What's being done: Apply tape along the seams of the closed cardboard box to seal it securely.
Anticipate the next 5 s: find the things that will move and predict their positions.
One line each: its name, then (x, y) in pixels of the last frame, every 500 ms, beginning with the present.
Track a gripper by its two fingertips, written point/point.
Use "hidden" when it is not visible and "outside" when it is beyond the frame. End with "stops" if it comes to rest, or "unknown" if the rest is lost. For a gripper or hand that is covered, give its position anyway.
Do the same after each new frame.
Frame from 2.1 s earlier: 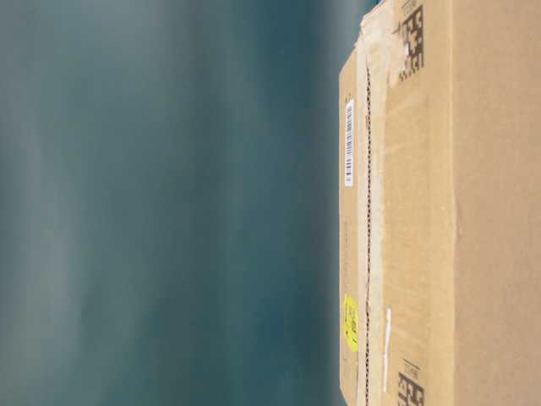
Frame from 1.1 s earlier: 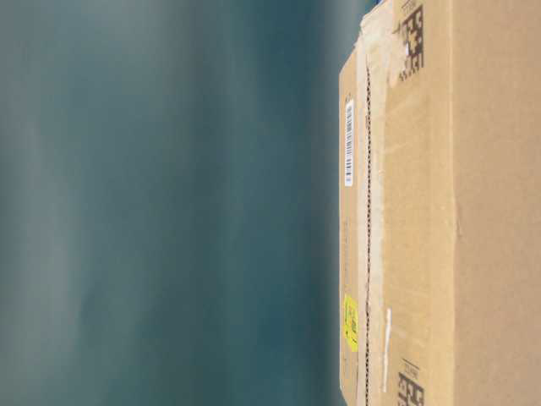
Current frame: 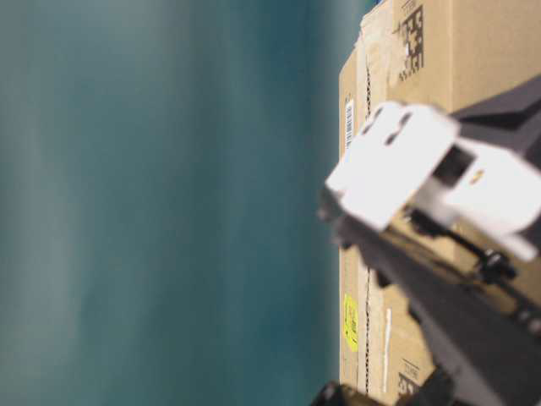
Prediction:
strip of brown tape: hidden hidden hidden hidden (295, 94) (348, 188) (364, 213) (367, 214) stops
left gripper: outside outside outside outside (248, 138)/(260, 149) (306, 215)/(316, 223) (346, 248)/(351, 260) (362, 250)/(368, 264) (364, 251)/(369, 265) stops
right gripper: outside outside outside outside outside outside outside outside outside (272, 223)/(261, 222) (366, 234)/(354, 233)

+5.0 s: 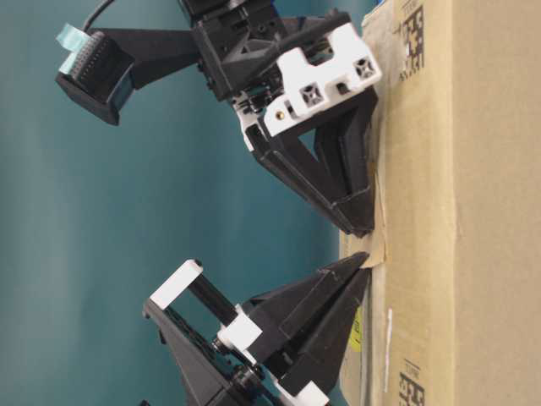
strip of brown tape: (369, 217) (369, 219) (369, 223) (369, 228) (368, 234) (367, 240) (367, 242) (368, 244) stops
left gripper: (367, 254)/(370, 268) (368, 254)/(372, 267) (339, 234)/(372, 270) (325, 205)/(374, 276) (335, 211)/(375, 286) (340, 219)/(375, 293) (342, 224)/(377, 295) (343, 228)/(378, 296) (313, 243)/(349, 312) (249, 241)/(275, 269) (277, 240)/(288, 248)
right gripper: (366, 234)/(354, 233) (369, 234)/(357, 233) (369, 235)/(356, 232) (371, 233)/(358, 231) (371, 233)/(359, 231) (372, 232)/(360, 230) (373, 231)/(361, 229) (373, 231)/(361, 229) (372, 231)/(360, 229) (316, 223)/(308, 221) (298, 233)/(293, 232)

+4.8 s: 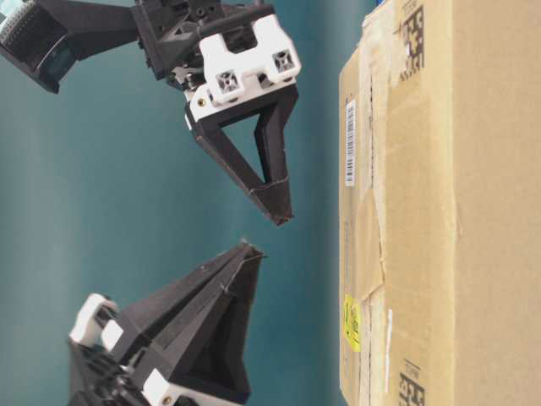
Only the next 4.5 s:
left gripper: (248, 244)/(259, 253) (326, 232)/(336, 240) (359, 230)/(362, 237) (358, 280)/(366, 289) (318, 263)/(330, 270) (350, 252)/(361, 260) (379, 251)/(389, 258) (348, 316)/(360, 323) (224, 333)/(239, 341) outside
right gripper: (286, 222)/(281, 222) (318, 249)/(312, 248) (355, 254)/(349, 253) (368, 224)/(363, 222) (333, 214)/(327, 214) (357, 242)/(351, 242) (382, 263)/(375, 262) (350, 207)/(344, 205) (205, 155)/(198, 155) outside

